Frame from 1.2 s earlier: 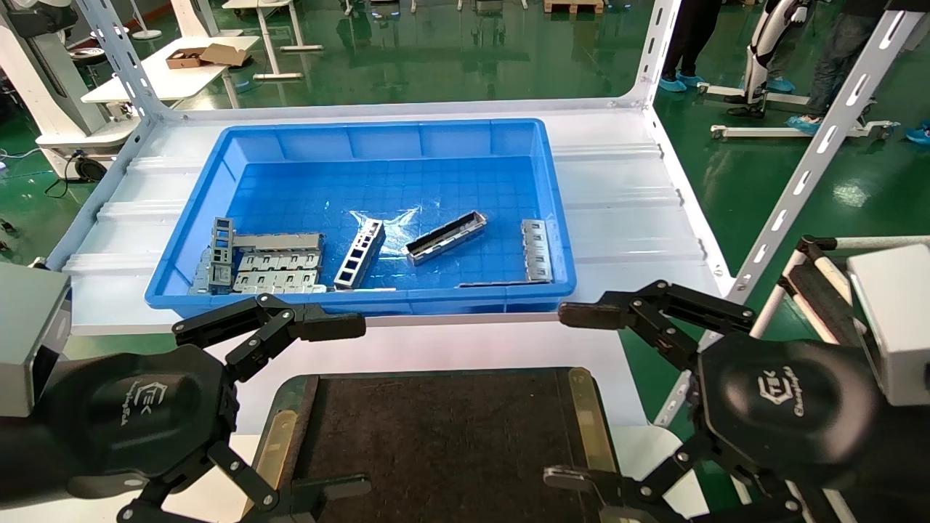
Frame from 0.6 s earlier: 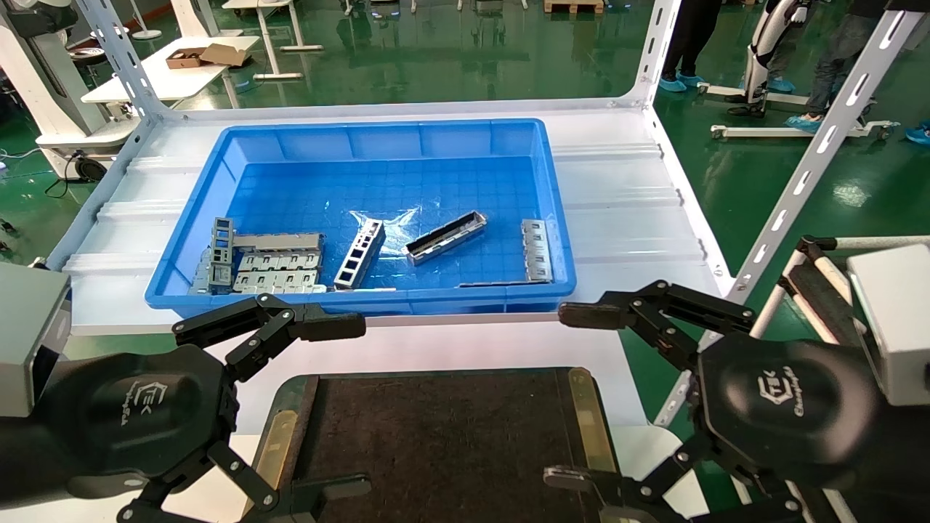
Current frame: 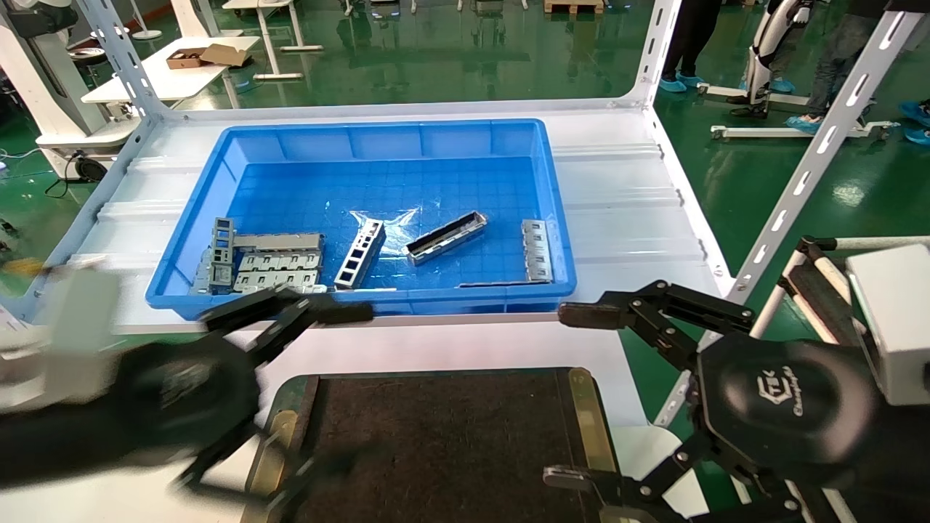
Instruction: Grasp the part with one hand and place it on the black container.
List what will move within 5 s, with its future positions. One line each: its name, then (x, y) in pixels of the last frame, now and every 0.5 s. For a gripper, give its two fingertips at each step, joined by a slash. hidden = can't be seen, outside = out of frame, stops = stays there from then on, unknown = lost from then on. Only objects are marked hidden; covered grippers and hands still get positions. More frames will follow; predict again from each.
silver metal bracket: (446, 237) (446, 237) (446, 237) (446, 237) (446, 237) (443, 236) (439, 234) (440, 213) (442, 186) (430, 386) (440, 437)
robot's left gripper: (389, 389)/(373, 292) (445, 263)/(415, 206) (473, 229)/(439, 187) (469, 242)/(435, 204) (459, 249)/(428, 217) (449, 245)/(431, 226) (442, 235)/(433, 226) (450, 190)/(441, 183) (440, 220)/(433, 207) (434, 393)/(429, 378) (442, 429)/(434, 421)
robot's right gripper: (607, 462)/(608, 335) (607, 462)/(608, 335) (607, 462)/(608, 335) (606, 461)/(607, 335) (599, 451)/(601, 341) (586, 423)/(588, 360) (581, 399)/(582, 380) stops

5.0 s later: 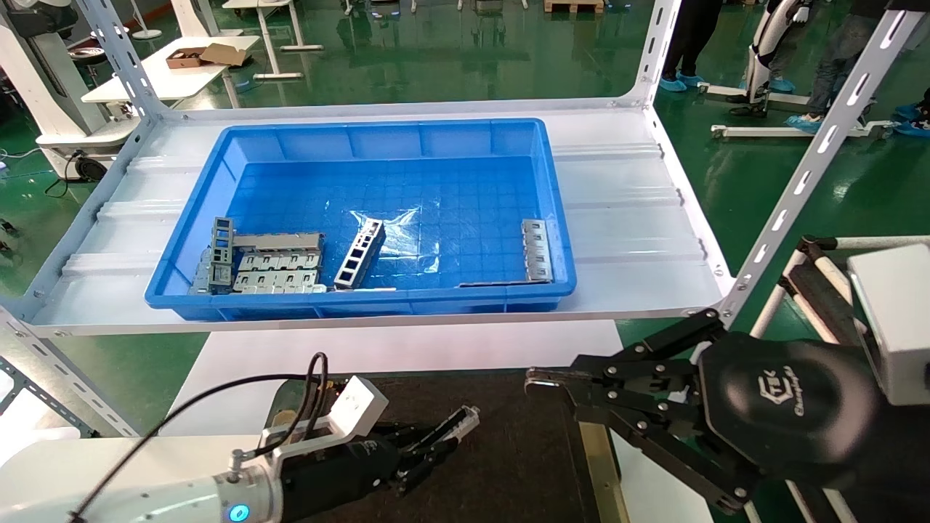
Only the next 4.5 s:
silver metal bracket: (440, 437) (442, 415) (440, 404) (433, 410) (433, 415) stops
robot's left gripper: (442, 429)/(434, 421) (446, 401)/(436, 399) (441, 395)/(431, 396) (437, 403)/(426, 403) (434, 405)/(422, 406) (444, 400)/(420, 401) (449, 409)/(410, 399) (430, 434)/(389, 406) (404, 440)/(367, 403) (394, 436)/(360, 390)
robot's right gripper: (581, 392)/(581, 386) (581, 392)/(581, 386) (581, 392)/(581, 386) (581, 392)/(581, 386) (581, 396)/(582, 383) (584, 416)/(586, 365) (596, 446)/(598, 344) (606, 460)/(607, 336) stops

